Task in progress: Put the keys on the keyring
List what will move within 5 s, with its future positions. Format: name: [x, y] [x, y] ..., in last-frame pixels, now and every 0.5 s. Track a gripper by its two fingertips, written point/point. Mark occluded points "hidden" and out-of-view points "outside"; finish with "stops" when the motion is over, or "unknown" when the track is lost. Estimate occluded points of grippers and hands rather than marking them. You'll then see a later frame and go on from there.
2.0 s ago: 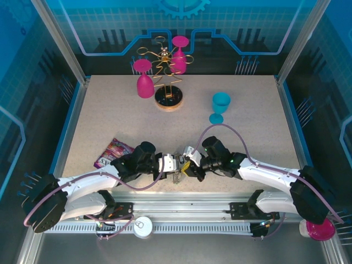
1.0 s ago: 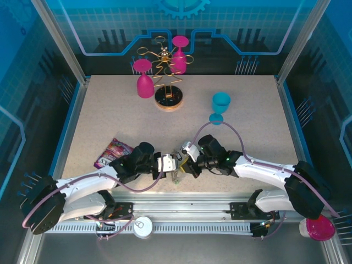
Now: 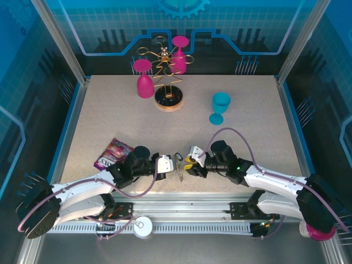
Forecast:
robot's left gripper: [177, 165]/[177, 165] [177, 165]/[177, 165] [176, 162]/[176, 165] [174, 162]/[174, 164] [171, 159]/[172, 165] [170, 162]/[170, 168] [172, 164]/[172, 164] [173, 162]/[173, 162] [172, 159]/[173, 163] [173, 159]/[173, 160] [174, 160]/[174, 160]
robot's right gripper: [184, 167]/[186, 161] [180, 166]/[180, 164] [179, 166]/[179, 165] [179, 165]/[179, 165] [176, 168]/[177, 167] [175, 166]/[175, 166] [176, 166]/[176, 162] [176, 165]/[176, 161] [175, 163]/[175, 163] [175, 161]/[175, 160] [180, 163]/[181, 158]

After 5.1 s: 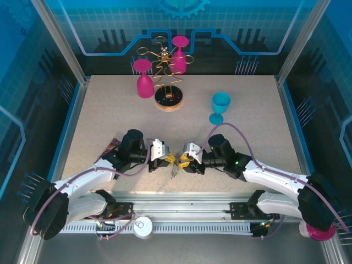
robot's right gripper: [180, 165]/[181, 159] [179, 161]/[179, 157] [177, 159]/[178, 159] [177, 161]/[177, 160] [179, 162]/[180, 157] [179, 161]/[180, 156] [179, 159]/[179, 159] [177, 160]/[177, 159] [181, 162]/[182, 155] [181, 160]/[182, 155] [180, 157]/[180, 157]

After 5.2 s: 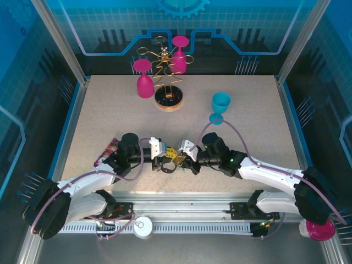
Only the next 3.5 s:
metal keyring with tagged keys: [172, 164] [175, 162] [179, 161] [177, 149] [163, 142] [176, 155] [184, 158] [186, 158]
robot's left gripper: [177, 154]/[177, 155] [177, 152]/[177, 153] [177, 152]/[177, 152] [171, 141]/[175, 157] [135, 118]/[154, 130] [123, 120]/[144, 124] [118, 121]/[140, 123] [107, 125]/[127, 124]
robot's right gripper: [177, 161]/[177, 160] [179, 158]/[179, 158] [185, 152]/[185, 152] [183, 140]/[183, 139] [159, 131]/[159, 131] [185, 157]/[185, 156] [208, 157]/[209, 153] [223, 133]/[234, 127]

